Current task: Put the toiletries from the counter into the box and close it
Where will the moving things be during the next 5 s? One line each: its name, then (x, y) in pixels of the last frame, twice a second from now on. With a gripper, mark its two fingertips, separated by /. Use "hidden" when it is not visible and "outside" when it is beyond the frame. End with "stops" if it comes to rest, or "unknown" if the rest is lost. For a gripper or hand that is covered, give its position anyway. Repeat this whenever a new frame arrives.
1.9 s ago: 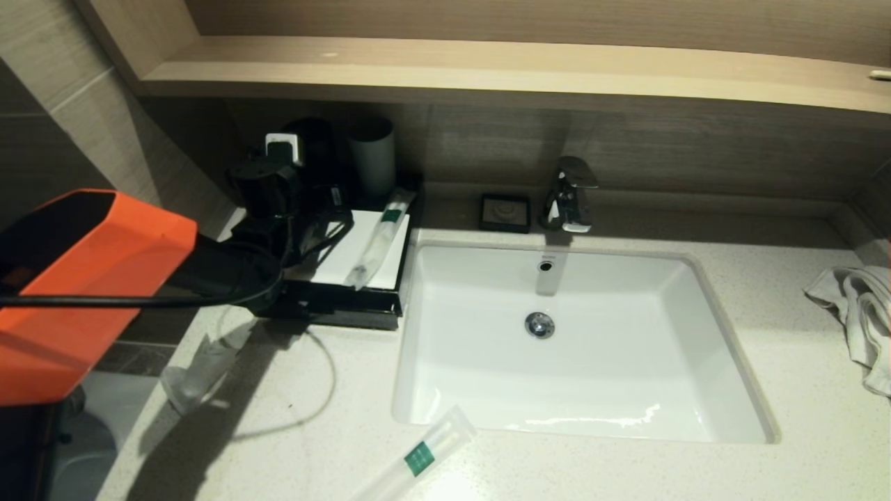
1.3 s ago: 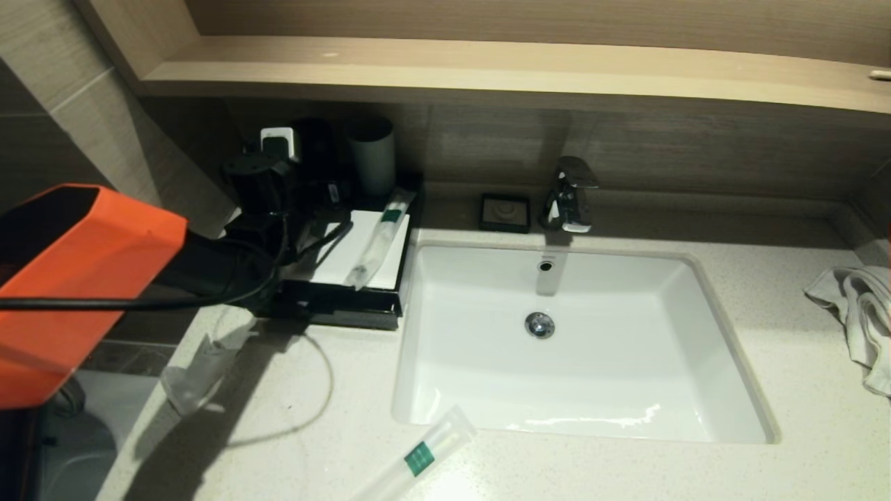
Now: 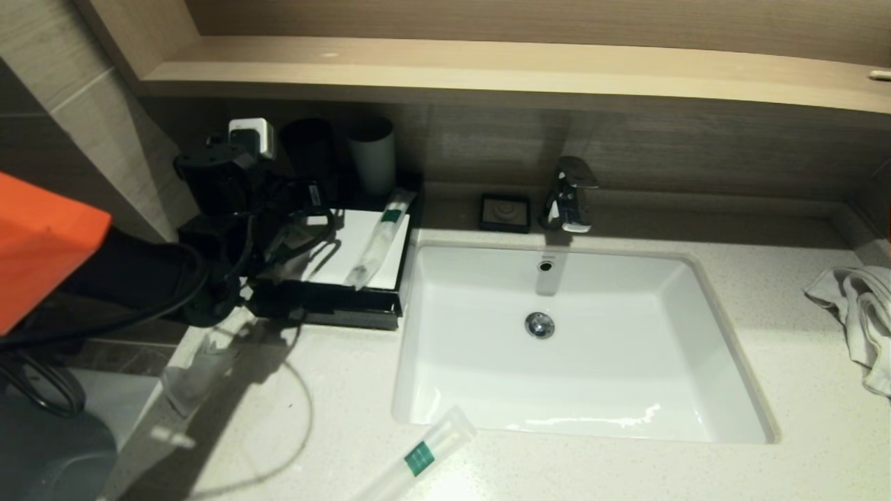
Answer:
robot's left gripper: (269, 171)/(334, 170) (276, 175)/(313, 174) (299, 184)/(300, 184) (296, 182)/(298, 182) (299, 179)/(300, 179) (302, 178)/(304, 178) (295, 179)/(296, 179) (281, 185)/(283, 185) (260, 203)/(262, 203) (265, 245)/(267, 245) (265, 294)/(267, 294)

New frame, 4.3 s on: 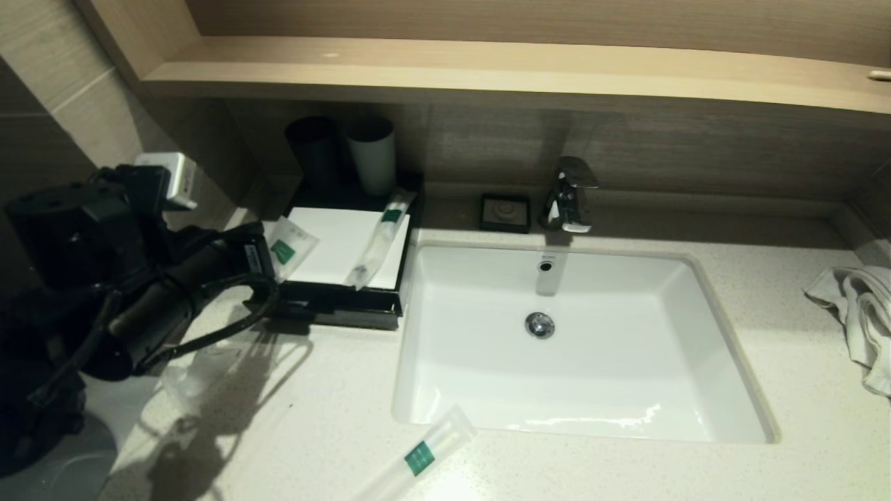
robot's left gripper: (256, 225)/(258, 225) (267, 284)/(269, 284) (281, 310)/(283, 310) (299, 318)/(300, 318) (307, 315)/(309, 315) (311, 317)/(312, 317) (310, 310)/(312, 310) (313, 305)/(314, 305) stops

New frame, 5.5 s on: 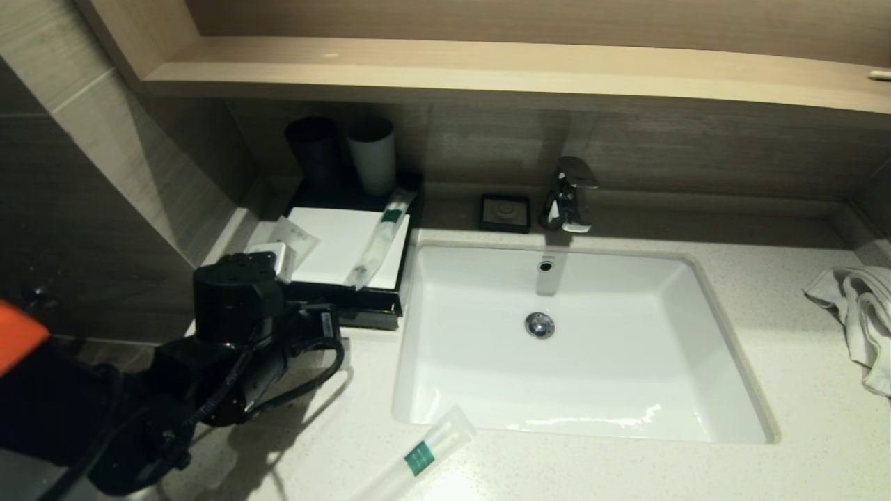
black box drawer: (334, 271) (334, 271) (334, 271) (330, 283) (326, 298) (322, 307) (319, 315) (317, 321) (315, 327) (309, 341) (308, 346)
wrapped comb with green label: hidden hidden hidden hidden hidden (306, 302) (302, 311) (299, 318) (297, 323) (293, 337) (291, 341)
robot's left gripper: (320, 302)/(322, 302) (323, 302)/(324, 302) (323, 303)/(325, 303) (319, 313)/(321, 313) (313, 323)/(315, 323) (307, 335)/(308, 336) (299, 345)/(301, 345) (292, 357)/(293, 357) (286, 367)/(288, 367) (281, 383)/(283, 384) (281, 387)/(283, 387)

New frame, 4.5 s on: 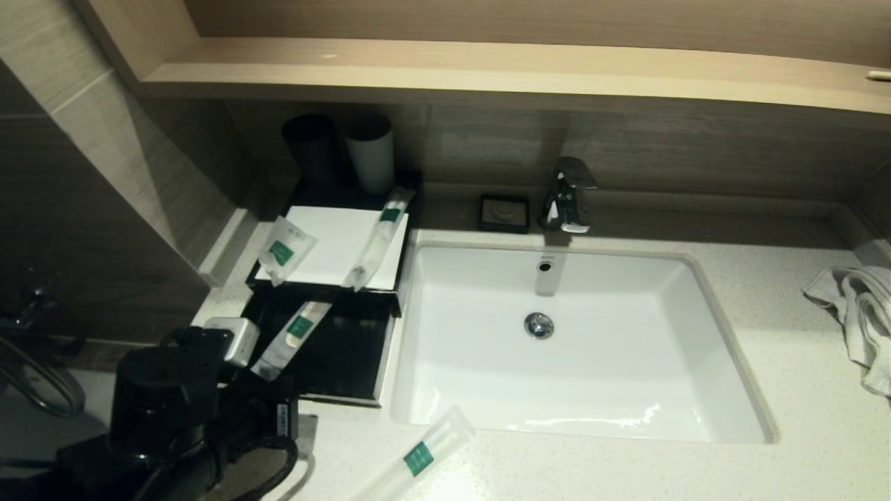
robot's left gripper: (281, 384)/(283, 384) (281, 387)/(283, 387) (279, 376)/(281, 376) (281, 356)/(283, 356) (278, 437)/(280, 437) outside outside outside outside outside outside

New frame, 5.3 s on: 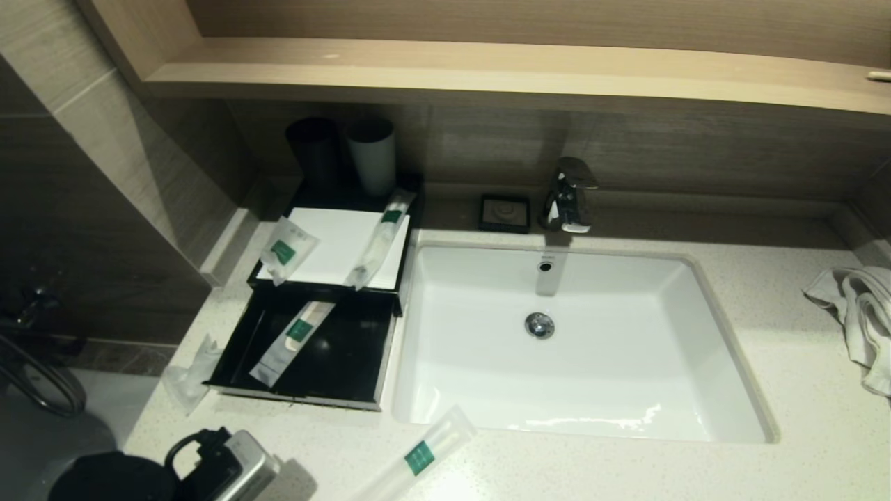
robot's left gripper: outside outside outside (301, 489)/outside (297, 490)/outside (297, 482)/outside (298, 479)/outside (301, 480)/outside (302, 479)/outside (303, 478)/outside (306, 485)/outside

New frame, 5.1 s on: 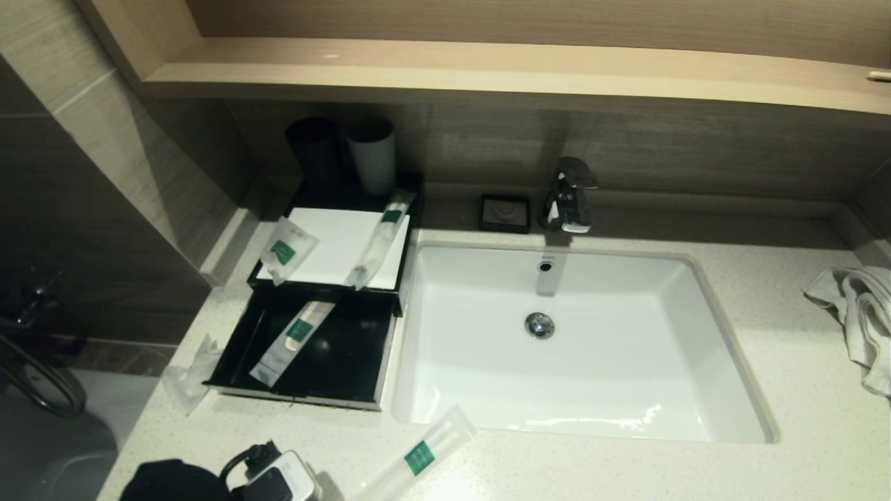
long wrapped toothbrush with green label: (404, 470) (397, 464) (397, 459) (389, 425) (382, 390) (367, 352) (336, 322) (306, 315) (282, 329) (262, 349) (263, 366)
robot's left gripper: (308, 489)/outside outside outside (333, 485)/(334, 487) (333, 452)/(334, 454) (322, 404)/(323, 406) (294, 366)/(296, 366) (256, 367)/(259, 368) (231, 386)/(233, 387) (206, 397)/(208, 397) (212, 398)/(215, 399)

